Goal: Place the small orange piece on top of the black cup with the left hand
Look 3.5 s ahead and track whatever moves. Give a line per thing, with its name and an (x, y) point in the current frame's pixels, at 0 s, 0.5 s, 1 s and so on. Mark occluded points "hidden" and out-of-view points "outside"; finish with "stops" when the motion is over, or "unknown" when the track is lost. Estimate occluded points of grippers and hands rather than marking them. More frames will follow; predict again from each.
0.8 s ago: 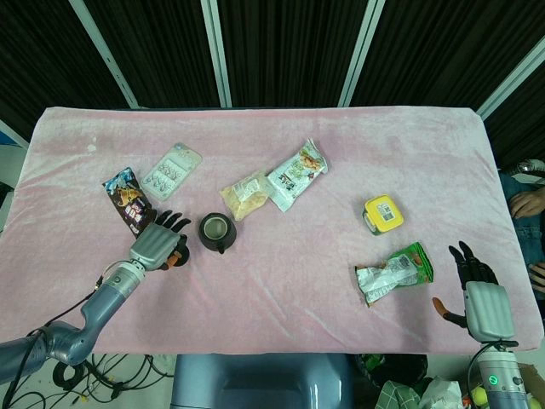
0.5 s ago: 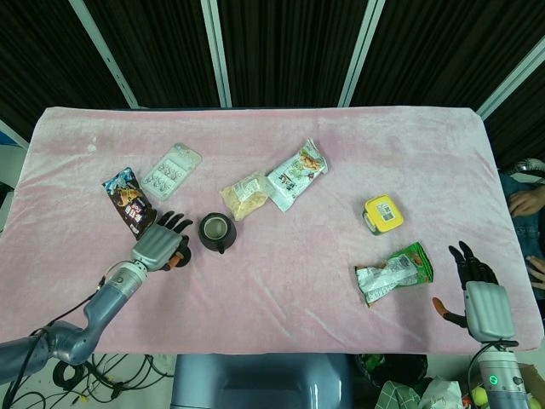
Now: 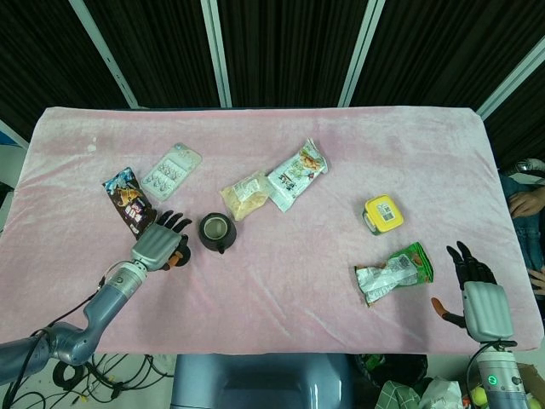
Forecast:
black teapot lid: (179, 256) (180, 250) (198, 237) (214, 226) stops
left robot hand: (181, 254) (183, 248) (199, 235) (214, 224) (214, 227) stops

